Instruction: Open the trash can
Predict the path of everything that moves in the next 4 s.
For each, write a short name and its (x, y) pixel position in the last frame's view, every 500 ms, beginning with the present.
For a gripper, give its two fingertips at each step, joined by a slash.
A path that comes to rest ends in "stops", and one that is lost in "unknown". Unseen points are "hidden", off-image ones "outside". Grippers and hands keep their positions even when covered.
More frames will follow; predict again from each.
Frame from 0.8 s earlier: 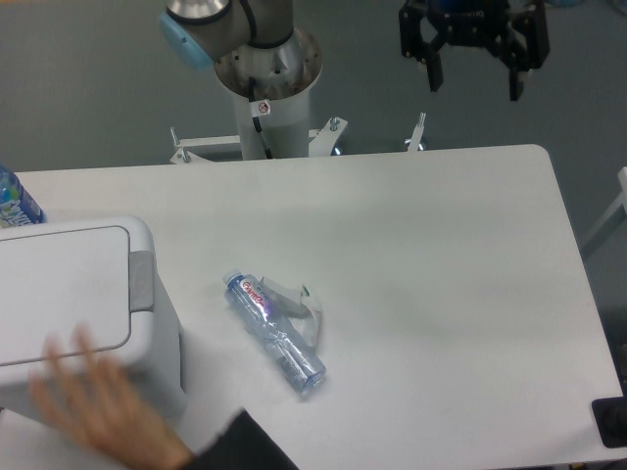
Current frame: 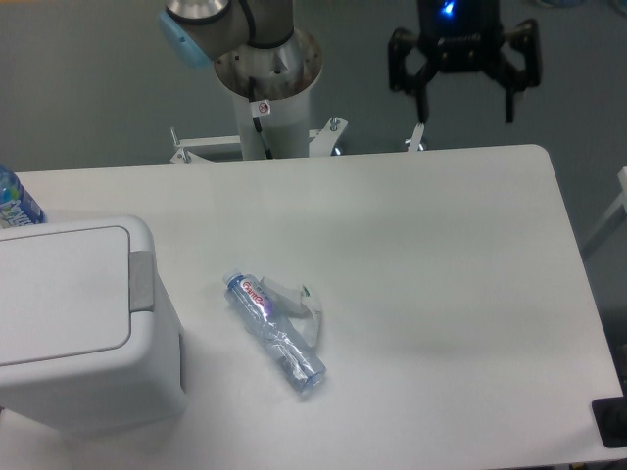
gripper: (507, 115)/(427, 117) (430, 190)/(351, 206) (327, 242)/(252, 261) (252, 275)/(175, 286) (230, 277)/(153, 285) (227, 278)/(151, 286) (228, 279)/(152, 287) (228, 279)/(151, 287) (295, 263)/(213, 276)

